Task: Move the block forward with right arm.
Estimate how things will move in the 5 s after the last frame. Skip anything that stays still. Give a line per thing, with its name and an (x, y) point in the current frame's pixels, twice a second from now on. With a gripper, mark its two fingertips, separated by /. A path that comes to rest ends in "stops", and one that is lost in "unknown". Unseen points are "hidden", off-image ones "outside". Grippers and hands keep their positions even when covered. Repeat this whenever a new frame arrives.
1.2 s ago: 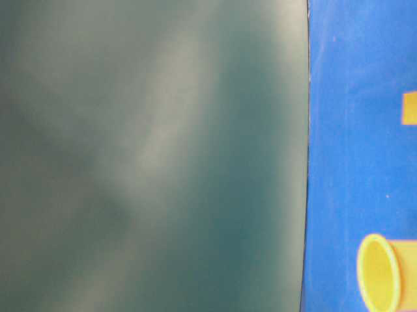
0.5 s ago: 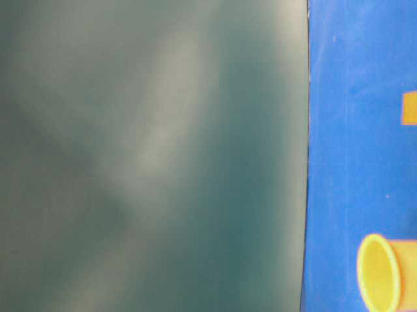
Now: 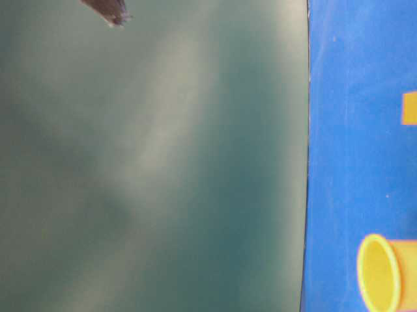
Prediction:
orange block: (413, 108) (413, 108) (413, 108) (413, 108) (413, 108) (413, 108) (416, 106) (342, 74) (277, 50) (221, 27) (203, 14)
black robot gripper: (119, 23)/(126, 17) (232, 53)/(237, 46) (328, 78)/(332, 73) (408, 90)/(406, 87) (416, 110)/(416, 106) (416, 111)/(416, 107) (416, 106)/(416, 105) (360, 77)/(349, 75) (293, 51)/(279, 56) (234, 25)/(219, 37) (215, 6)/(203, 22)

